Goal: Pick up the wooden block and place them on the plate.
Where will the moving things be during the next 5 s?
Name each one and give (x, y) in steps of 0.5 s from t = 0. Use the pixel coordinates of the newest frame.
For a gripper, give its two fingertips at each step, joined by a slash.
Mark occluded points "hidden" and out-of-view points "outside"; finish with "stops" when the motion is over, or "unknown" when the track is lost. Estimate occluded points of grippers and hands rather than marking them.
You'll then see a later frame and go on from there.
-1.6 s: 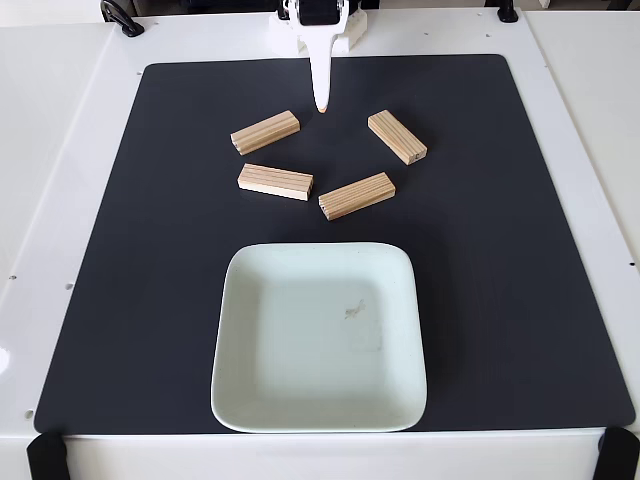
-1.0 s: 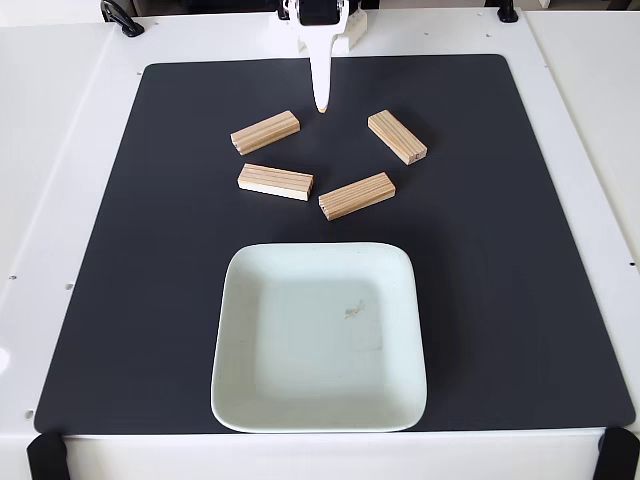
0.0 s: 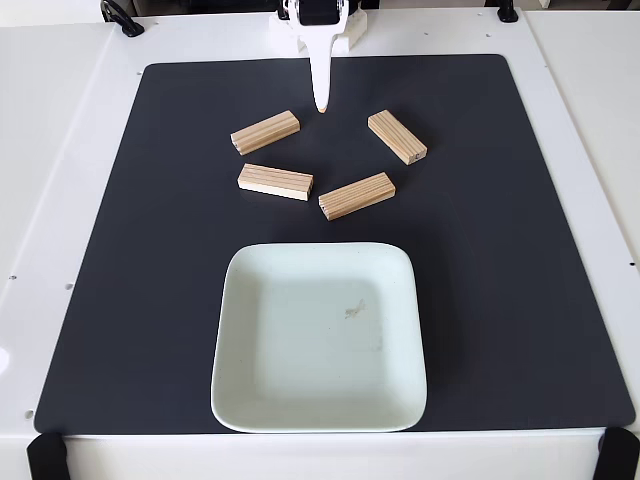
gripper: (323, 109)/(322, 109) (320, 108)/(320, 108) (318, 66)/(318, 66) (304, 27)/(304, 27) (285, 126)/(285, 126) (282, 164)/(282, 165) (277, 154)/(254, 188) (285, 161)/(263, 199) (286, 175)/(265, 213) (283, 180)/(262, 217) (283, 181)/(269, 204)

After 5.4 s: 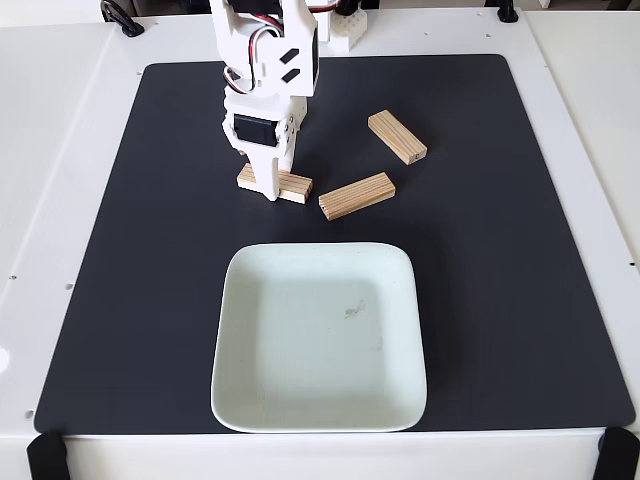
wooden block: (274, 184) (271, 141) (274, 241) (305, 366) (328, 381) (335, 387) stops
gripper: (283, 180)/(278, 189) (283, 117)/(281, 123) (264, 243)/(262, 246) (320, 365)/(319, 371) (347, 369)/(349, 375) (335, 359)/(339, 392) (335, 247)/(340, 269) (323, 121)/(347, 130) (298, 69)/(300, 70) (276, 108)/(276, 108) (253, 122)/(259, 129)

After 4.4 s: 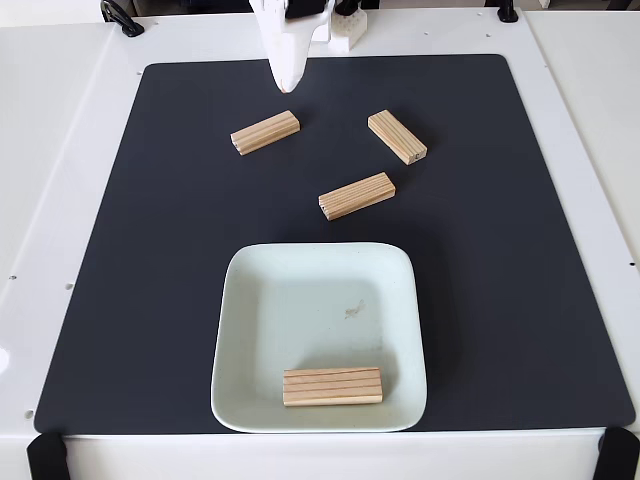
wooden block: (265, 132) (265, 132) (265, 132) (265, 132) (265, 132) (255, 127) (255, 137) (287, 188) (302, 317) (321, 363) (325, 374)
gripper: (284, 92)/(285, 92) (256, 120)/(258, 121) (251, 123)/(276, 149) (254, 125)/(276, 151) (251, 132)/(272, 159) (253, 133)/(258, 140) (249, 129)/(254, 135) (300, 147)/(300, 146) (301, 312)/(300, 317) (322, 356)/(322, 362) (330, 358)/(330, 365)

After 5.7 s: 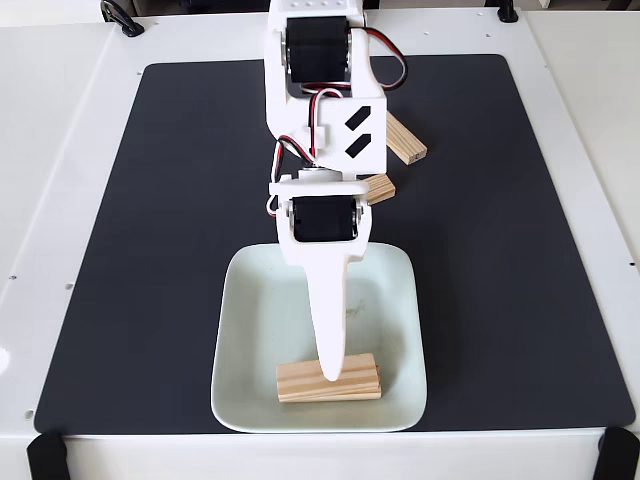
wooden block: (397, 137) (397, 137) (397, 137) (397, 137) (397, 137) (397, 137) (397, 137) (397, 137) (397, 137) (401, 136) (420, 120)
gripper: (326, 340)/(328, 372) (348, 226)/(358, 247) (353, 117)/(353, 117) (405, 36)/(405, 37) (393, 44)/(393, 44) (372, 93)/(413, 83) (373, 135)/(429, 120) (379, 152)/(434, 136) (383, 152)/(438, 135) (383, 151)/(413, 142) (383, 149)/(395, 145)

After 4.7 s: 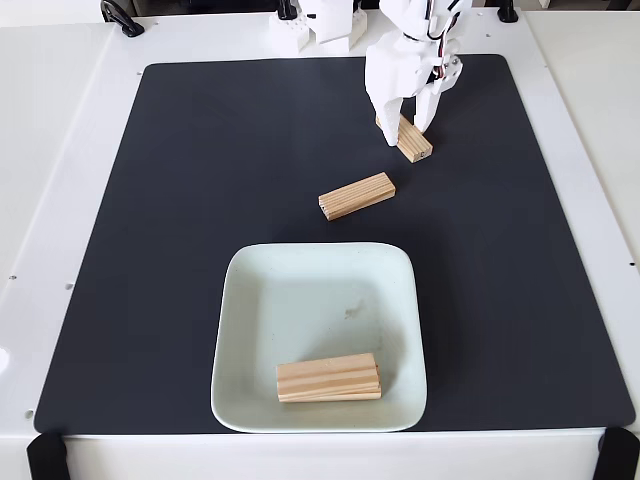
wooden block: (404, 135) (431, 111) (459, 87) (450, 108) (387, 197) (324, 286) (325, 304) (325, 312) (326, 313) (324, 319) (322, 322)
gripper: (384, 150)/(396, 146) (386, 139)/(400, 136) (442, 56)/(462, 48) (436, 143)/(447, 134) (326, 265)/(326, 271) (318, 280)/(318, 287) (320, 299)/(320, 307) (319, 306)/(319, 314) (319, 307)/(319, 315) (319, 309)/(320, 335) (320, 285)/(323, 313)

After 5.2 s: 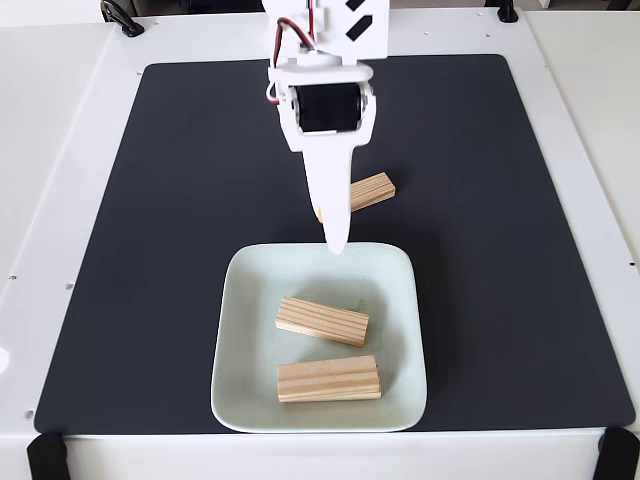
wooden block: (357, 196) (357, 196) (357, 196) (357, 196) (357, 196) (357, 196) (357, 196) (357, 196) (357, 196) (359, 161) (360, 127)
gripper: (324, 231)/(330, 256) (355, 130)/(356, 130) (363, 162)/(363, 162) (365, 187)/(366, 187) (359, 191)/(377, 214) (353, 168)/(373, 198) (346, 186)/(363, 216) (349, 196)/(367, 227) (358, 195)/(379, 225) (358, 194)/(364, 203) (360, 153)/(367, 159)

